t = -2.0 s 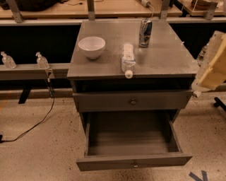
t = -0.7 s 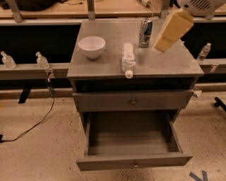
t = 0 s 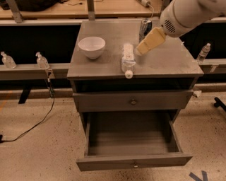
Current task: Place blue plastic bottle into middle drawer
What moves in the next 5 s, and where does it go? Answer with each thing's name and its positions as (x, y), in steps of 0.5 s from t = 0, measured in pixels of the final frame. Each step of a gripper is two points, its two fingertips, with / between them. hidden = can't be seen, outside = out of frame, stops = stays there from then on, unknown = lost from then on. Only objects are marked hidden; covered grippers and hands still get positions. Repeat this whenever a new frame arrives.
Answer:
clear plastic bottle with white and blue label: (129, 59) (129, 59) (129, 59) (128, 59) (125, 59) (128, 58) (136, 52) (144, 49) (143, 51) (139, 70) (141, 83)
robot gripper with yellow fingers: (138, 52)/(137, 52) (126, 56)/(127, 55) (115, 57)/(125, 53) (110, 58)/(136, 57) (115, 62)/(134, 62) (119, 61)/(134, 60) (127, 56)/(140, 53) (135, 55)/(148, 51) (135, 56)/(147, 52) (135, 74)/(145, 69) (139, 87)/(148, 80)

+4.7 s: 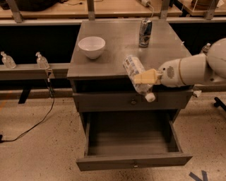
clear plastic bottle with white and blue label: (138, 77) (143, 86) (147, 94) (149, 105) (152, 112) (155, 118) (160, 125) (161, 129) (155, 131) (149, 134) (146, 135)
robot gripper with yellow fingers: (135, 80)/(145, 74) (141, 91)/(150, 84) (147, 101)/(156, 93) (149, 113)/(156, 101) (153, 122)/(158, 108) (156, 127)/(159, 113) (163, 134)/(164, 119) (165, 137)/(165, 123) (159, 139)/(159, 126) (152, 141)/(152, 129) (149, 142)/(150, 130)

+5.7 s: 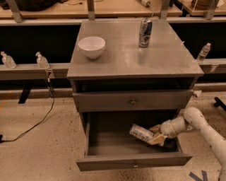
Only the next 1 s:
robot gripper with yellow fingers: (148, 142)/(149, 130) (149, 145)/(148, 129) (153, 151)/(149, 125)

